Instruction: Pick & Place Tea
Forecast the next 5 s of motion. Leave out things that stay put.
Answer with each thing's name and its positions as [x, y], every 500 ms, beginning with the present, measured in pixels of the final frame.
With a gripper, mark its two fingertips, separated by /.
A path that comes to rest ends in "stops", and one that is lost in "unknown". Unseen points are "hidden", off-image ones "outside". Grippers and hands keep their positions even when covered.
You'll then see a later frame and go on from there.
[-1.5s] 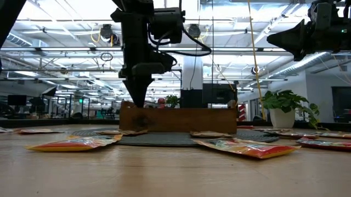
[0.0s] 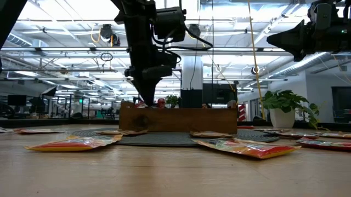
robot's left gripper: [151, 107]/[151, 107] [139, 95]/[140, 95] [155, 78]/[161, 77] [152, 106]/[165, 100] [149, 123]/[164, 120] [145, 128]/[160, 128] [149, 129]/[153, 128] [143, 125]/[143, 125] [160, 116]/[161, 116] [159, 121]/[167, 122] [152, 131]/[160, 131]

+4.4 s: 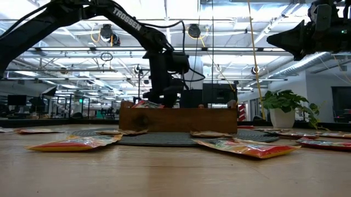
red tea packet: hidden hidden hidden [160, 96] [162, 69] [152, 88] [147, 99] [146, 105] stops
robot's left gripper: [160, 119]/[168, 120] [151, 130]/[160, 131] [153, 130]/[154, 130] [159, 94]/[159, 94] [161, 70]/[161, 70] [158, 86]/[158, 86] [152, 103]/[153, 103] [148, 105]/[152, 105] [151, 94]/[167, 96] [140, 80]/[147, 80] [148, 94]/[148, 94]

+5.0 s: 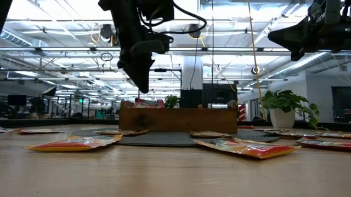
red strawberry tea packet: [244, 127] [244, 127] [244, 127] [244, 127] [244, 127] [244, 127] [244, 127] [244, 127] [243, 126] [233, 110] [209, 71]
robot's left gripper: [148, 94]/[148, 94] [147, 112]/[147, 112] [161, 36]/[161, 35] [123, 37]/[123, 37] [119, 24]/[118, 23] [121, 29]/[120, 27] stops
robot's right gripper: [270, 43]/[269, 43] [270, 44]/[269, 44] [269, 47]/[269, 47] [269, 48]/[269, 48] [267, 67]/[267, 67] [240, 61]/[246, 64] [241, 102]/[251, 102] [244, 125]/[256, 125] [252, 130]/[259, 130] [248, 113]/[248, 113] [212, 68]/[213, 68]

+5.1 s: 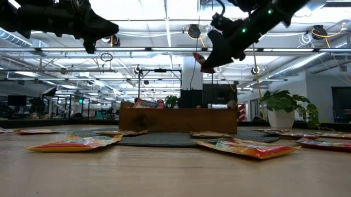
red strawberry tea packet: [204, 63] [197, 57] [197, 55] [197, 55] [198, 59] [198, 64] [198, 63] [199, 65] [198, 65] [177, 66] [147, 68]
robot's left gripper: [121, 28]/[120, 26] [122, 22]/[122, 20] [123, 25]/[123, 24] [134, 34]/[134, 32] [183, 41]/[186, 26] [186, 39]/[190, 21] [191, 62]/[199, 45] [192, 65]/[200, 50] [194, 61]/[197, 56] [184, 58]/[184, 58] [131, 62]/[131, 62]
robot's right gripper: [207, 65]/[207, 65] [199, 60]/[200, 60] [199, 59]/[200, 59] [199, 59]/[200, 59] [198, 63]/[199, 62] [201, 67]/[201, 66] [201, 67]/[201, 66] [201, 68]/[202, 68] [201, 68]/[202, 68] [200, 68]/[202, 66] [202, 42]/[206, 42]

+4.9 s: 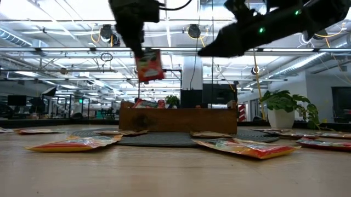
red strawberry tea packet: [150, 66] [137, 78] [144, 88] [142, 101] [140, 109] stops
robot's left gripper: [141, 59]/[141, 59] [130, 70]/[130, 70] [137, 81]/[137, 81] [135, 93]/[135, 93] [134, 103]/[133, 102] [146, 85]/[145, 83] [147, 53]/[144, 43] [136, 20]/[131, 8] stops
robot's right gripper: [201, 51]/[204, 50] [206, 29]/[209, 30] [206, 31]/[209, 32] [206, 32]/[209, 33] [206, 32]/[209, 33] [206, 31]/[209, 33] [208, 37]/[212, 38] [203, 62]/[208, 64] [201, 100]/[209, 101] [202, 119]/[212, 120] [214, 133]/[223, 132]

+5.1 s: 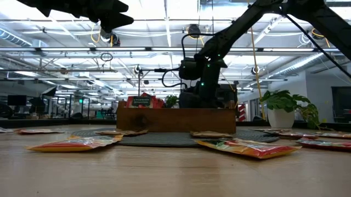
red tea packet: hidden hidden [196, 84] [191, 68] [186, 52] [185, 49] [185, 49] [185, 49] [184, 49] [184, 49] [173, 50]
robot's left gripper: [135, 20]/[130, 9] [135, 20]/[130, 9] [135, 20]/[130, 9] [137, 11]/outside [139, 17]/[140, 2] [160, 45]/[165, 33] [183, 42]/[189, 29] [184, 47]/[191, 34] [183, 49]/[190, 38] [186, 43]/[186, 43] [173, 41]/[173, 41]
robot's right gripper: [216, 132]/[222, 132] [218, 131]/[219, 131] [201, 81]/[202, 80] [189, 59]/[190, 58] [189, 55]/[189, 54] [188, 54]/[189, 54] [188, 54]/[189, 54] [187, 54]/[188, 53] [187, 53]/[188, 53] [187, 53]/[188, 53] [196, 50]/[200, 46]

